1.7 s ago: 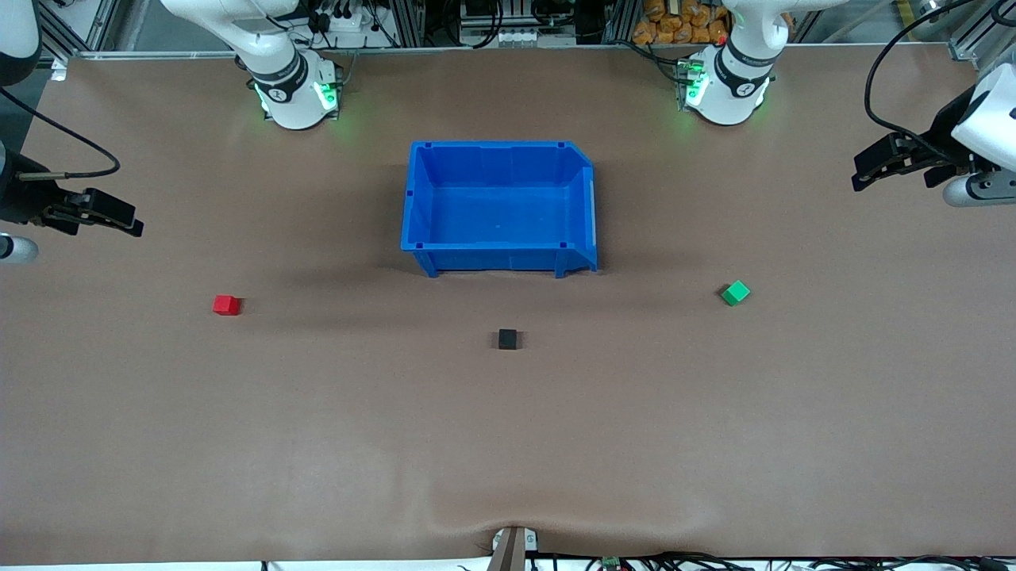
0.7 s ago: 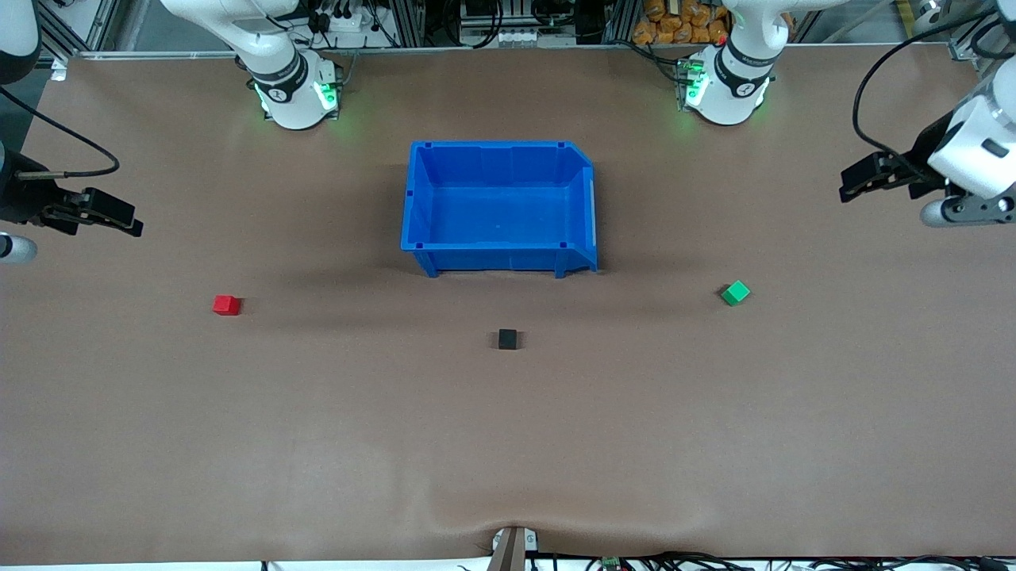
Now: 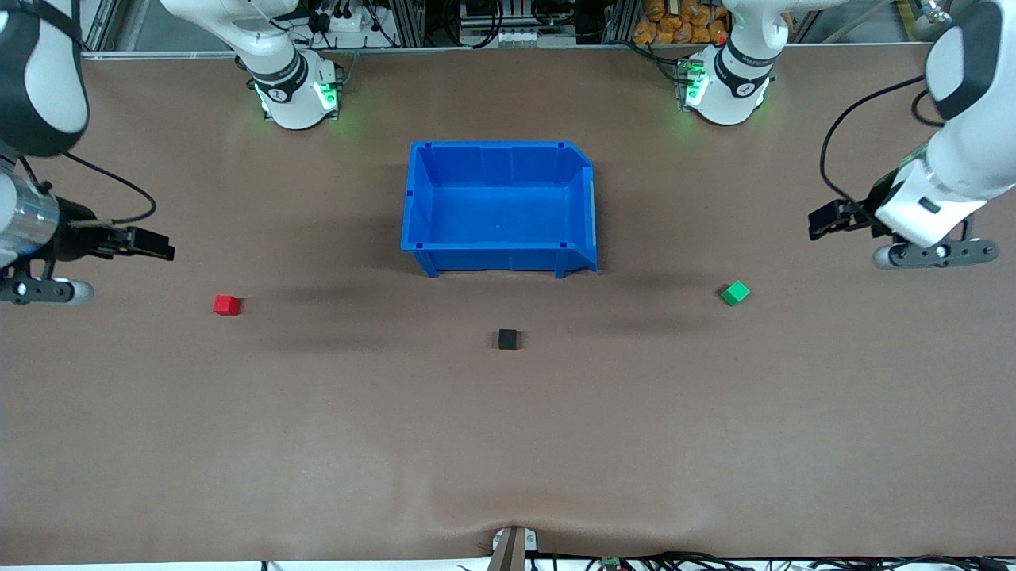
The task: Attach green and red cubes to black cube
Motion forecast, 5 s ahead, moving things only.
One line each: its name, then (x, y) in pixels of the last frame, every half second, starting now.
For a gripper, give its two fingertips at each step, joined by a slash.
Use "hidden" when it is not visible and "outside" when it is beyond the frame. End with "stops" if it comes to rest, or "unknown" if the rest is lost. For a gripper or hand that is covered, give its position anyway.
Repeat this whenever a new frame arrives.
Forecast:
red cube: (227, 305) (227, 305) (227, 305) (227, 305) (227, 305) (227, 305) (226, 305) (223, 309) (203, 328) (181, 344) (222, 368)
green cube: (735, 293) (735, 293) (735, 293) (735, 293) (735, 293) (735, 293) (735, 293) (734, 293) (729, 293) (733, 302) (724, 318)
robot's left gripper: (818, 238)/(876, 234) (786, 265)/(836, 254) (763, 283)/(804, 265) (760, 298)/(794, 277) (743, 304)/(774, 282) (737, 306)/(763, 284) (737, 306)/(759, 287) (737, 305)/(755, 289) (729, 302)/(741, 292) (737, 312)/(748, 301) (729, 329)/(735, 313)
robot's right gripper: (115, 253)/(170, 254) (130, 277)/(184, 280) (136, 286)/(185, 291) (160, 299)/(204, 303) (184, 308)/(225, 308) (196, 307)/(236, 306) (204, 304)/(239, 303) (217, 304)/(234, 303) (196, 329)/(213, 321) (164, 350)/(178, 335) (222, 380)/(228, 360)

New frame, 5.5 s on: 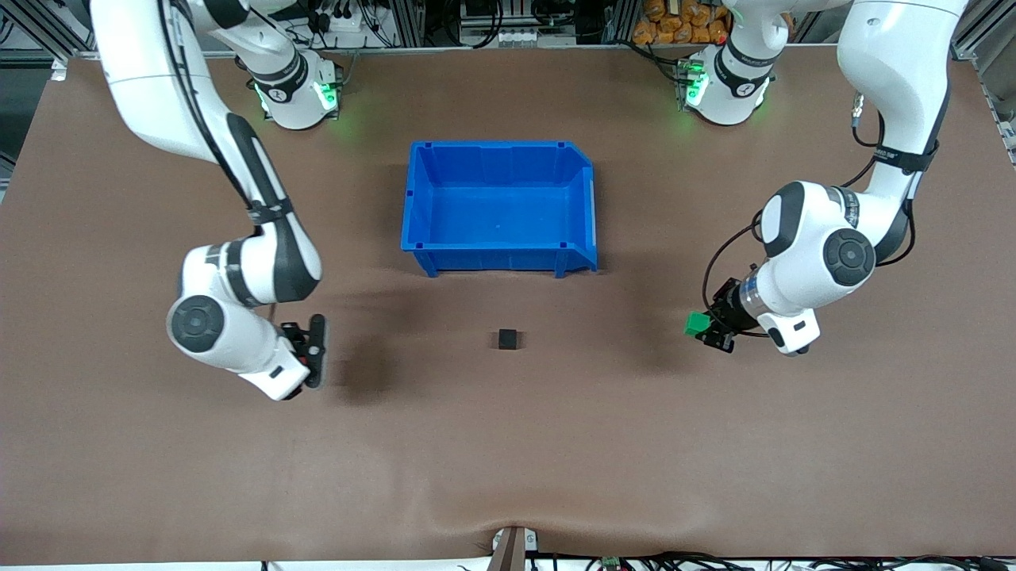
green cube: (698, 324) (666, 328) (634, 331) (602, 334) (581, 330) (562, 332) (543, 335) (534, 341) (527, 342) stops
robot's left gripper: (705, 335)/(708, 318) (671, 338)/(673, 319) (641, 340)/(642, 322) (610, 344)/(611, 326) (588, 338)/(590, 320) (570, 341)/(572, 323) (550, 343)/(552, 325) (541, 348)/(543, 331) (534, 351)/(535, 334) stops
robot's right gripper: (304, 379)/(305, 360) (351, 367)/(354, 349) (376, 359)/(380, 341) (392, 354)/(395, 336) (391, 355)/(394, 337) (403, 351)/(406, 333) (411, 351)/(415, 333) (411, 352)/(415, 334) (429, 361)/(433, 344) (439, 359)/(444, 342) (466, 349)/(472, 333)

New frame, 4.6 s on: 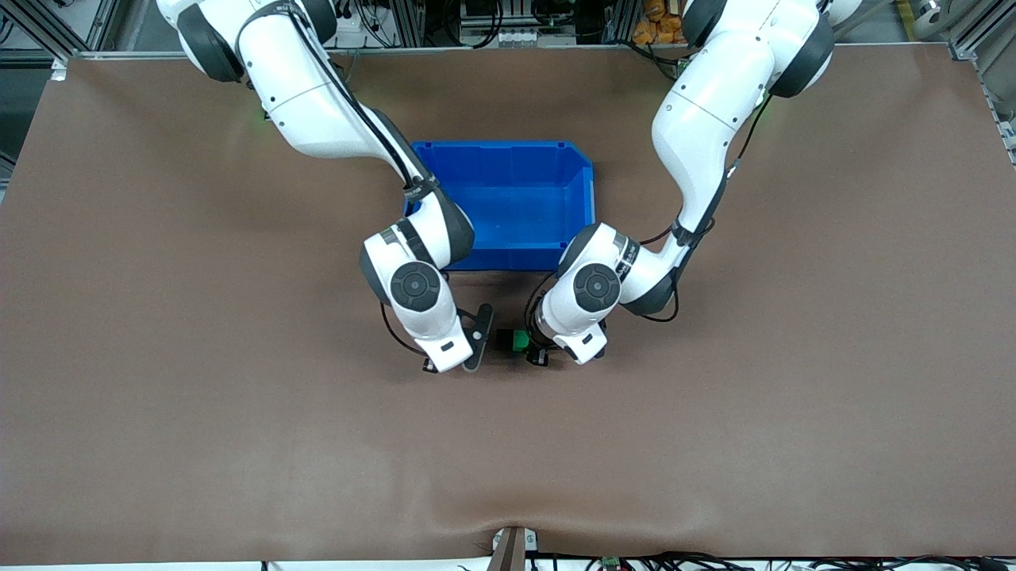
robot's left gripper: (529, 347)/(530, 330) (529, 347)/(529, 330) (529, 347)/(529, 330) (529, 348)/(529, 331) (531, 350)/(531, 333) (534, 352)/(534, 335) (533, 353)/(533, 335) (535, 354)/(534, 337) (531, 356)/(531, 332) (536, 368)/(536, 326) (573, 365)/(580, 318)
robot's right gripper: (443, 357)/(449, 340) (469, 348)/(475, 331) (471, 349)/(476, 333) (480, 347)/(486, 331) (482, 348)/(488, 332) (485, 351)/(491, 335) (491, 354)/(498, 336) (489, 365)/(502, 327) (474, 369)/(491, 330) (416, 376)/(440, 336) (302, 388)/(345, 354)

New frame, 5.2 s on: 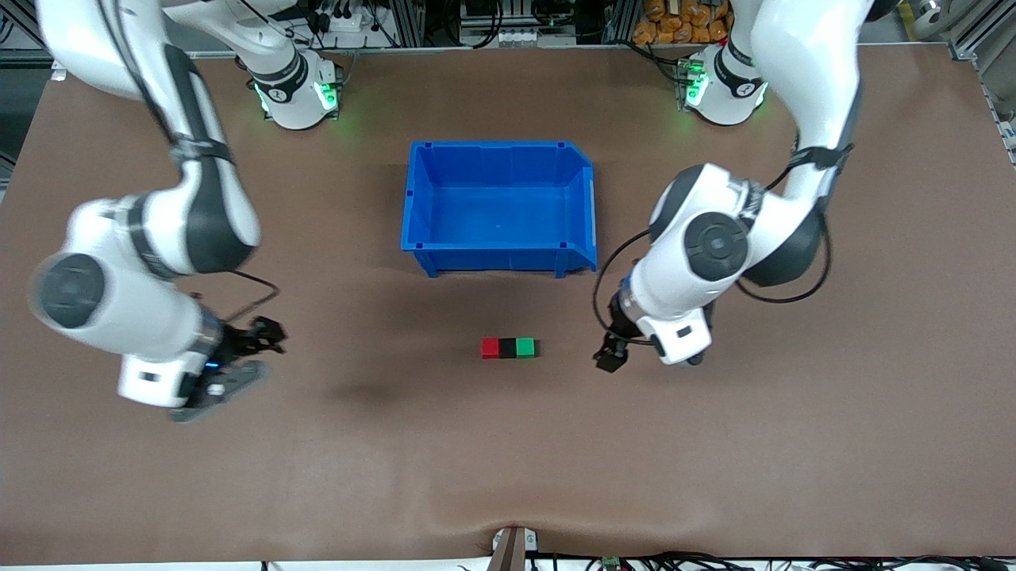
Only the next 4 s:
robot's left gripper: (602, 355)/(615, 308) (667, 311)/(698, 271) (737, 272)/(781, 241) (793, 246)/(845, 222) (816, 226)/(873, 207) (838, 207)/(900, 197) (853, 202)/(917, 193) (861, 200)/(930, 193) (864, 188)/(934, 181)
robot's right gripper: (229, 379)/(278, 349) (77, 320)/(141, 297) (41, 230)/(106, 223) (46, 199)/(107, 201) (45, 194)/(105, 197) (46, 190)/(106, 193) (52, 192)/(112, 195) (49, 197)/(109, 200) (56, 206)/(115, 209)

